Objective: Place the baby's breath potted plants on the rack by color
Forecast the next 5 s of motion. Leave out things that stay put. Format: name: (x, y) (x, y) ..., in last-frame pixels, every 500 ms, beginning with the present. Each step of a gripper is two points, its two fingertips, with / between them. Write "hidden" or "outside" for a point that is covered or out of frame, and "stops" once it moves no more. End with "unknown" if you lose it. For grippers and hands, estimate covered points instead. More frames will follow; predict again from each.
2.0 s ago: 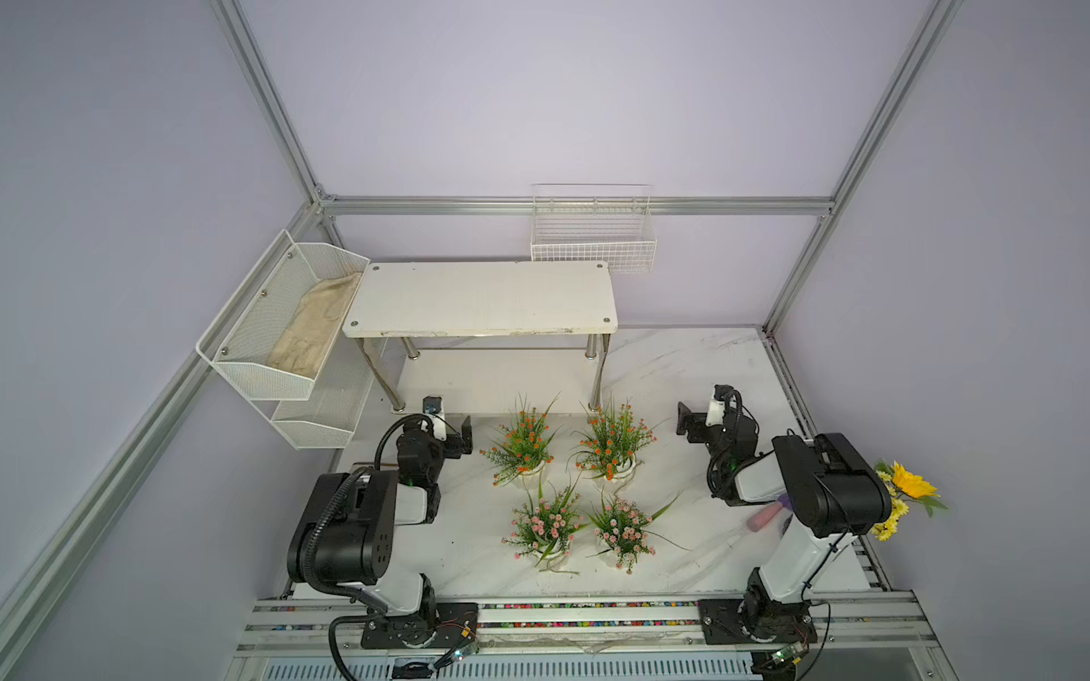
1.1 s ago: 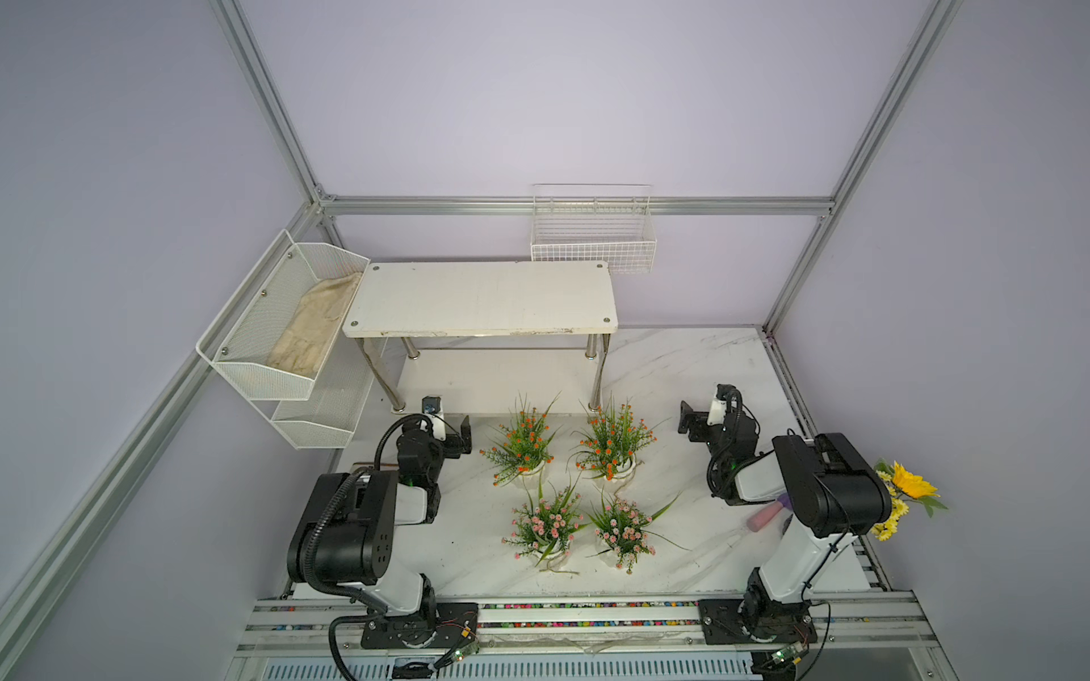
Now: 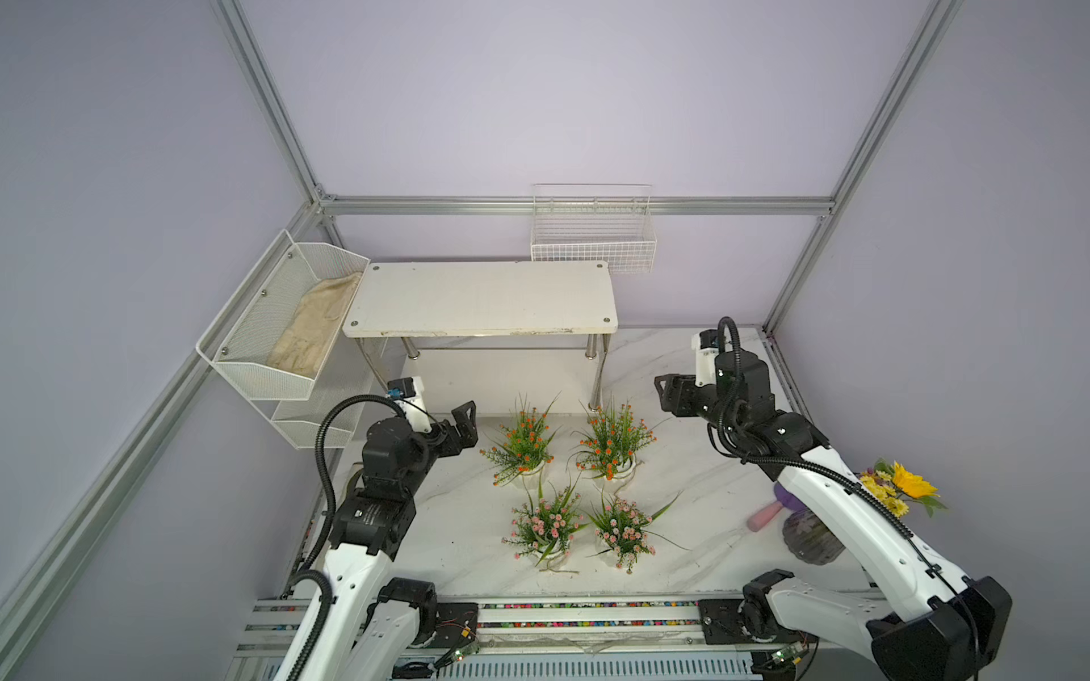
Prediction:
robot's left gripper: (428, 412)/(473, 405) (433, 428)/(476, 425) (439, 428)/(481, 425) stops
robot's right gripper: (657, 380)/(687, 380) (678, 447)/(699, 450) (668, 501)/(683, 504) (641, 520)/(654, 520) (639, 523)/(648, 523) (635, 522)/(644, 522) (633, 520)/(645, 520) (660, 509)/(672, 511) (655, 527)/(665, 528) (640, 526)/(648, 527) (635, 529)/(644, 530)

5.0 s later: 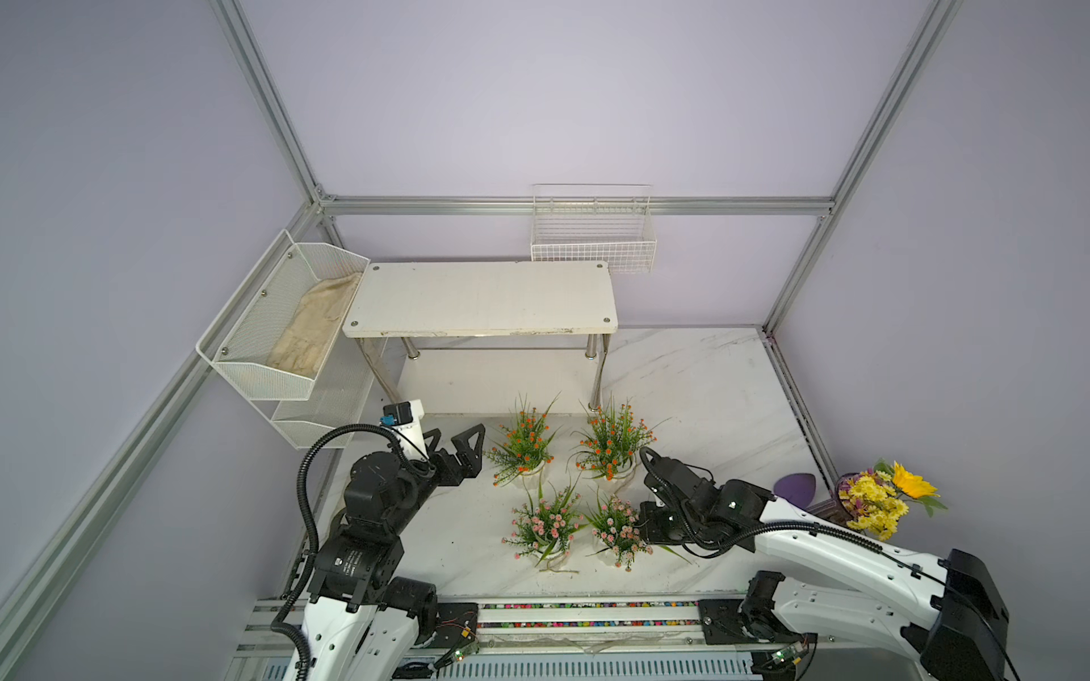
pink-flowered plant in white pot: (618, 529) (620, 531) (613, 496) (616, 434) (618, 421) (621, 422) (622, 426) (621, 429) stops
robot's left gripper: (441, 431)/(483, 427) (441, 432)/(483, 428) (463, 417)/(502, 420) (533, 408)/(569, 442) (576, 414)/(608, 460) (598, 408)/(627, 454) (608, 407)/(636, 453) (613, 408)/(639, 451) stops
robot's right gripper: (636, 529)/(644, 530) (635, 529)/(640, 529) (629, 504)/(634, 504) (633, 432)/(638, 432) (637, 416)/(641, 416) stops

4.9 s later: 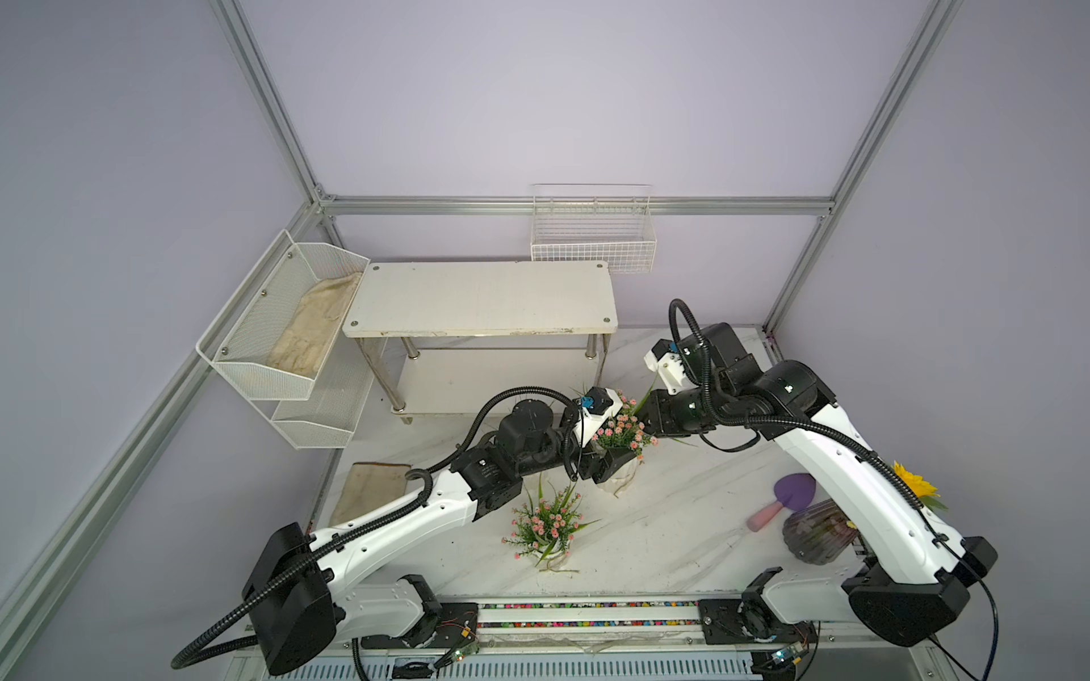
pink-flowered plant in white pot: (618, 434) (615, 437) (606, 426) (564, 378) (521, 330) (480, 281) (423, 265) (396, 260) (402, 262) stops
robot's left gripper: (616, 412)/(639, 449) (610, 418)/(633, 453) (592, 398)/(622, 429) (555, 346)/(594, 370) (508, 303)/(552, 322) (449, 267)/(497, 279) (391, 252)/(438, 254) (362, 257)/(406, 253) (376, 253)/(418, 250) (380, 256)/(421, 254) (378, 250)/(430, 251)
robot's right gripper: (631, 424)/(639, 424) (639, 413)/(649, 413) (661, 403)/(673, 404) (669, 414)/(681, 415) (667, 421)/(679, 422) (667, 427)/(679, 428) stops

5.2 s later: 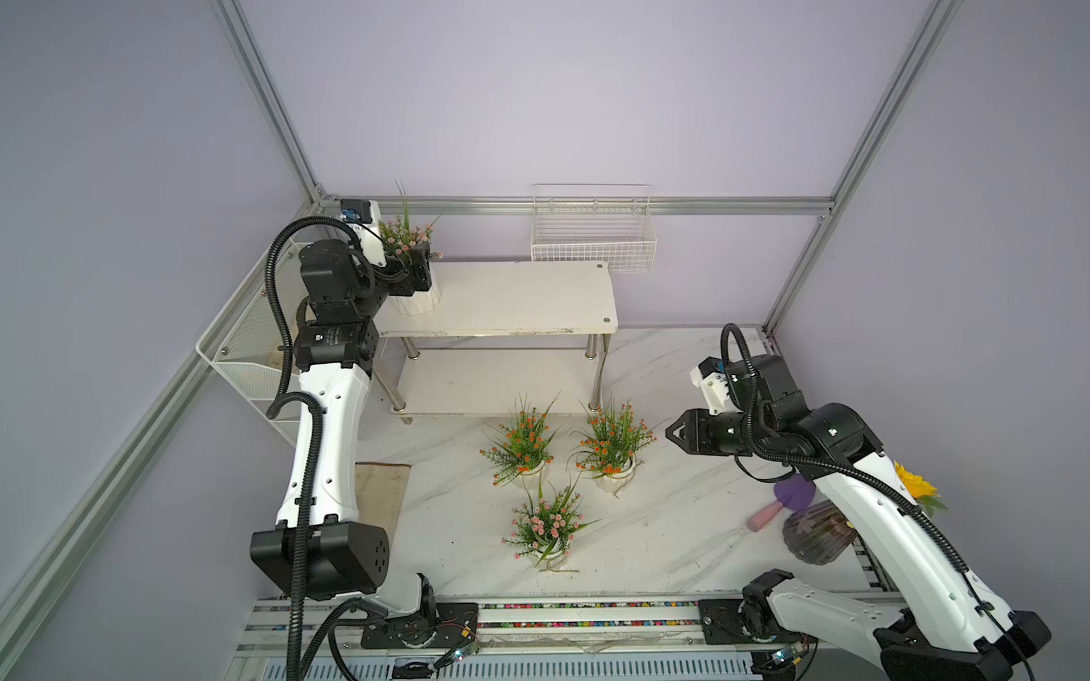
orange-flowered plant in white pot: (613, 448) (613, 448) (613, 448) (613, 448) (612, 448) (613, 447) (624, 430) (641, 407) (645, 410) stops
robot's left gripper: (373, 243)/(427, 246) (381, 295)/(440, 301) (452, 358)/(499, 372) (513, 387)/(554, 406) (509, 386)/(553, 404) (510, 389)/(553, 408) (538, 403)/(578, 428) (573, 410)/(608, 445) (621, 414)/(654, 453) (634, 408)/(666, 445) (640, 407)/(668, 442)
robot's right gripper: (667, 433)/(680, 434) (662, 437)/(676, 438) (655, 459)/(664, 460) (637, 455)/(646, 456) (626, 456)/(636, 456) (626, 456)/(631, 456) (633, 444)/(637, 444) (657, 414)/(661, 414) (658, 422)/(662, 422) stops

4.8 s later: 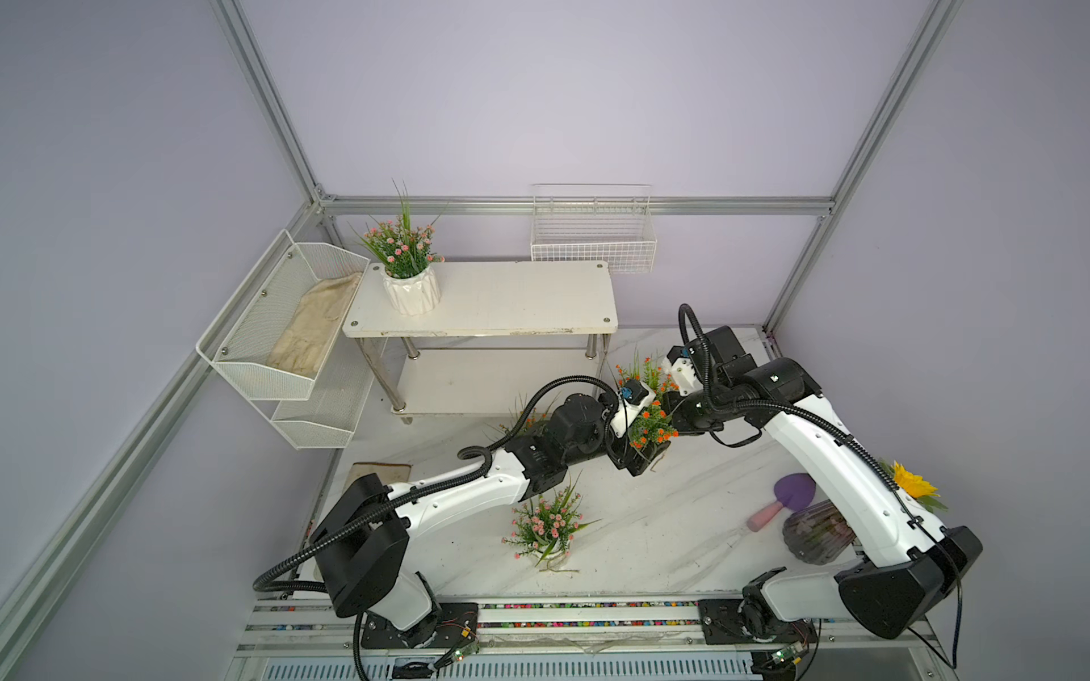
orange-flowered plant in white pot: (647, 414) (646, 419) (645, 424) (645, 426) (647, 395) (649, 359) (622, 312) (565, 258) (534, 236) (532, 241) (532, 249)
robot's left gripper: (637, 407)/(668, 444) (641, 407)/(669, 442) (640, 420)/(667, 453) (632, 425)/(659, 456) (636, 392)/(667, 426) (638, 349)/(673, 385) (611, 296)/(651, 329) (551, 241)/(597, 263) (519, 230)/(562, 237) (519, 244)/(561, 247) (517, 253)/(559, 255)
robot's right gripper: (656, 425)/(660, 425) (657, 425)/(660, 425) (656, 423)/(663, 423) (673, 410)/(682, 410) (696, 407)/(705, 409) (696, 418)/(706, 419) (693, 423)/(702, 425) stops

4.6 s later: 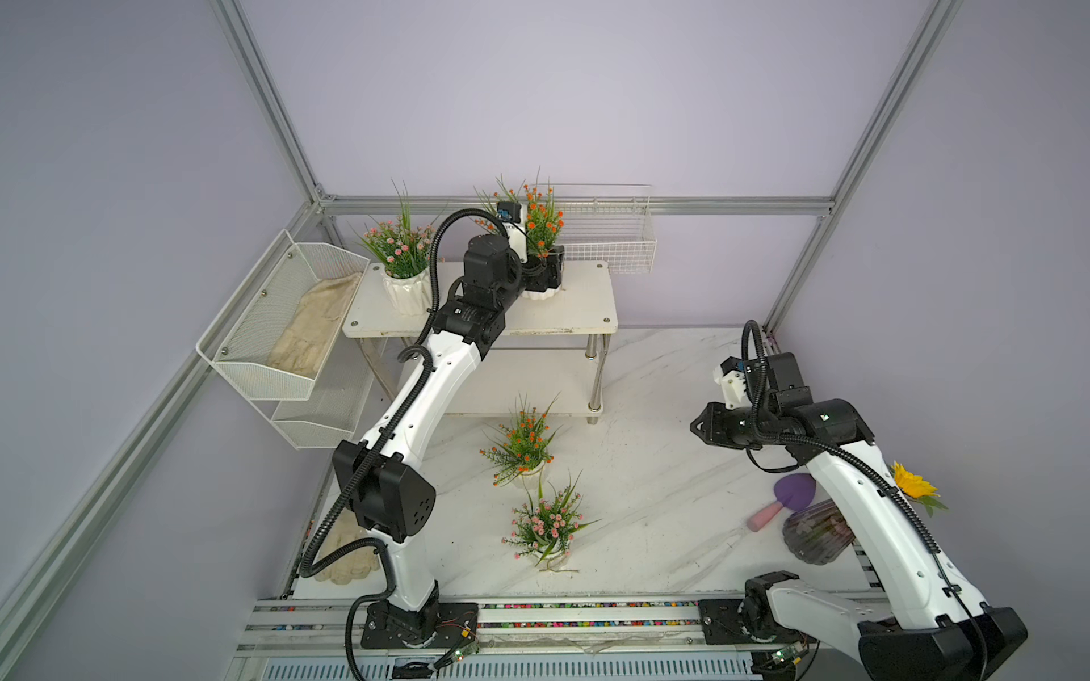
robot's left gripper: (519, 244)/(561, 248) (517, 254)/(558, 257) (514, 251)/(561, 256) (511, 264)/(558, 274) (483, 327)/(534, 343) (484, 388)/(530, 398) (462, 410)/(509, 412) (462, 412)/(510, 414) (478, 329)/(533, 341) (504, 286)/(554, 299) (507, 277)/(555, 290)
robot's right gripper: (691, 427)/(701, 429) (689, 427)/(701, 429) (685, 425)/(699, 427) (684, 424)/(698, 427) (672, 424)/(686, 427) (615, 491)/(628, 490) (583, 472)/(595, 471) (571, 457)/(582, 456) (579, 425)/(591, 424) (594, 420)/(607, 418) (604, 420)/(619, 418)

